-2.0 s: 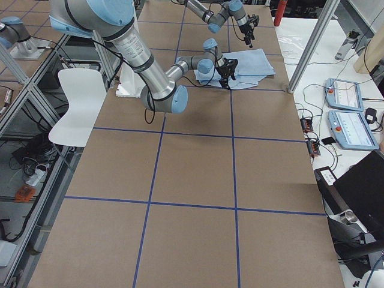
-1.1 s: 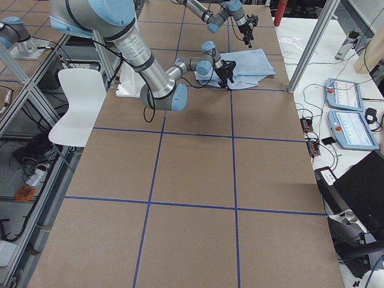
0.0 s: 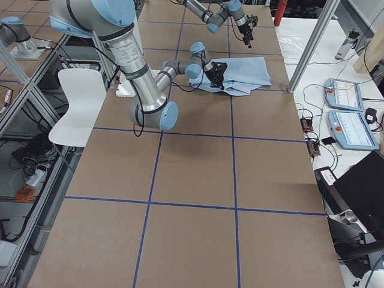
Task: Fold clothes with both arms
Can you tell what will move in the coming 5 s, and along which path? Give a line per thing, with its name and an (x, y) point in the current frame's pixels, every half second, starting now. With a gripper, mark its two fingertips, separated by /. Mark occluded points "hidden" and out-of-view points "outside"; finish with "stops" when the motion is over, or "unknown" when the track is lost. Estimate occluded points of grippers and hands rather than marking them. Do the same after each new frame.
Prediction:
light blue shirt: (232, 75) (228, 82) (224, 87) stops
robot's right gripper: (223, 89)/(222, 90) (213, 100)/(213, 100) (213, 102)/(213, 103) (219, 97)/(217, 104) (222, 84)/(220, 91) (219, 84)/(218, 89) (217, 82)/(217, 87) (216, 84)/(216, 88) (216, 86)/(216, 90) stops

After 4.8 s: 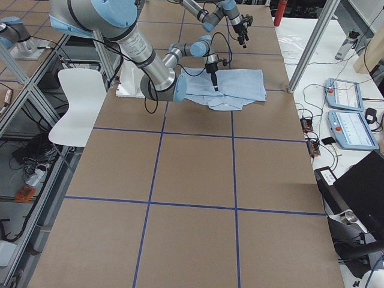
robot's left gripper: (247, 41)/(245, 48) (247, 41)/(244, 48) (247, 42)/(244, 49) (246, 42)/(244, 49) (245, 42)/(242, 48) (225, 46)/(222, 51) (198, 58)/(197, 62) (190, 64)/(189, 69) (189, 67)/(188, 71) (187, 70)/(186, 72) (187, 71)/(187, 71)
robot's right gripper: (216, 88)/(217, 91) (217, 88)/(218, 90) (216, 98)/(218, 100) (216, 113)/(219, 116) (215, 101)/(218, 107) (208, 89)/(208, 101) (204, 89)/(203, 102) stops

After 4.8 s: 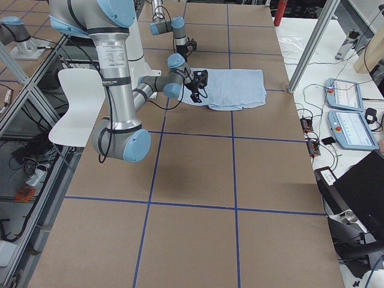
robot's right gripper: (202, 89)/(201, 102) (201, 89)/(198, 102) (192, 88)/(185, 98) (185, 87)/(177, 94) (185, 86)/(178, 93) (185, 89)/(178, 95) (186, 90)/(179, 96) (186, 90)/(180, 95) (187, 90)/(181, 94) (185, 92)/(184, 93) (186, 90)/(186, 90)

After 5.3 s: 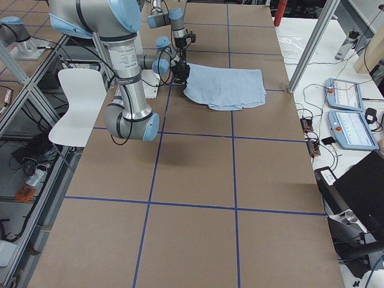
light blue shirt: (224, 87) (212, 86) (200, 85) (200, 85) (203, 86) (205, 87) (206, 88) stops
robot's left gripper: (185, 66)/(185, 66) (177, 47)/(177, 47) (177, 41)/(177, 41) (200, 46)/(200, 46) (221, 61)/(221, 61) (228, 70)/(228, 70) (228, 70)/(228, 71) (225, 62)/(224, 68) (224, 69)/(222, 77) (233, 70)/(233, 78) (241, 63)/(241, 71)
robot's right gripper: (187, 85)/(186, 85) (174, 68)/(174, 68) (177, 61)/(177, 62) (194, 66)/(194, 66) (210, 77)/(210, 78) (219, 88)/(219, 88) (222, 88)/(220, 90) (226, 80)/(221, 90) (224, 80)/(220, 91) (223, 81)/(219, 93) (222, 83)/(218, 94)

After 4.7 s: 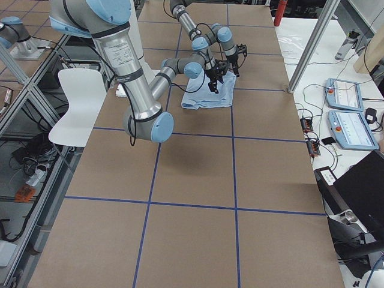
robot's left gripper: (237, 68)/(238, 77) (240, 58)/(239, 66) (239, 54)/(237, 61) stops
robot's right gripper: (221, 82)/(218, 93) (223, 83)/(220, 95) (227, 86)/(226, 98) (228, 89)/(228, 99) (228, 92)/(228, 101) (228, 94)/(228, 98) (230, 98)/(230, 98) (232, 102)/(232, 102) (230, 95)/(230, 99) (227, 93)/(226, 102) (224, 94)/(224, 102)

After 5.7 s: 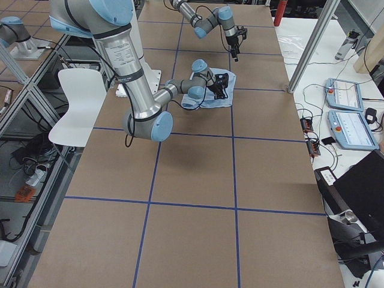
robot's left gripper: (238, 54)/(236, 62) (238, 54)/(237, 62) (238, 54)/(237, 62) (236, 51)/(234, 58) (227, 35)/(223, 42) (228, 10)/(222, 17) outside/(219, 3) outside outside stops
robot's right gripper: (224, 96)/(223, 99) (224, 102)/(224, 102) (224, 102)/(224, 105) (226, 92)/(225, 103) (230, 93)/(231, 104) (234, 122)/(239, 136) (215, 165)/(218, 183) (196, 187)/(197, 208) (193, 191)/(195, 212) stops

